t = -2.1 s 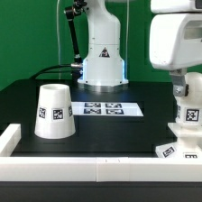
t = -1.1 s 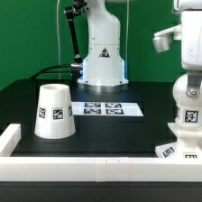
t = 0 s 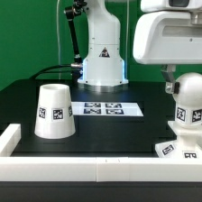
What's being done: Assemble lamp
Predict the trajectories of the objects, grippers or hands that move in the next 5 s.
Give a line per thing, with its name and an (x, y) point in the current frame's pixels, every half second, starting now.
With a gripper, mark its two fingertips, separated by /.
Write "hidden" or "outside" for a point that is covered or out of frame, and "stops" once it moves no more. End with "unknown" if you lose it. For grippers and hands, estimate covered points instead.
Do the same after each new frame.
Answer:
gripper: (177, 92)/outside (171, 92)/outside (172, 89)/outside (179, 89)/outside (180, 88)/outside (174, 92)/outside (170, 95)/outside (174, 97)/outside (175, 99)/outside (191, 102)/(197, 95) (200, 103)/(189, 95)

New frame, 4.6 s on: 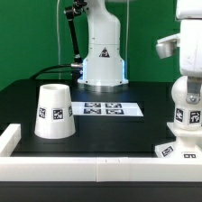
white lamp bulb: (189, 101) (188, 101) (187, 101) (186, 101) (188, 101) (190, 101) (188, 101) (189, 101) (191, 100) (194, 100) (193, 101)
gripper: (193, 102)/(196, 95) (200, 103)/(188, 95) (195, 103)/(185, 96) (183, 101)/(188, 96) (176, 100)/(198, 98) (174, 99)/outside (170, 97)/outside (175, 97)/outside (179, 97)/outside (194, 97)/outside outside

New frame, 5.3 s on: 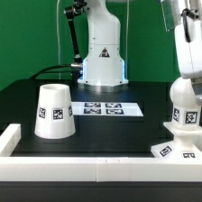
gripper: outside outside (196, 87)/outside (186, 84)/outside (176, 85)/outside (162, 85)/(200, 91) (140, 88)/(179, 93) (114, 88)/(150, 89) (93, 86)/(130, 87) (62, 76)/(97, 77) (55, 85)/(89, 86)

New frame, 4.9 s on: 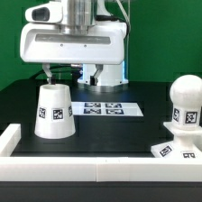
white lamp shade: (55, 112) (55, 112) (55, 112) (54, 110) (74, 107) (95, 94) (100, 88) (132, 48) (168, 34) (173, 43) (179, 52)
gripper: (55, 83)/(89, 83) (53, 95)/(86, 96) (63, 96)/(76, 97) (69, 96)/(71, 96) (84, 96)/(86, 96) (116, 77)/(118, 77) (117, 69)/(119, 69) (146, 33)/(148, 33) (190, 11)/(193, 10) (200, 29)/outside (200, 33)/outside

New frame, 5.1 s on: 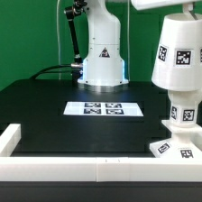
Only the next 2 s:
white lamp shade: (181, 54) (185, 67) (186, 83) (185, 102) (184, 105)
gripper: outside outside outside (196, 65)/outside (182, 46)/outside

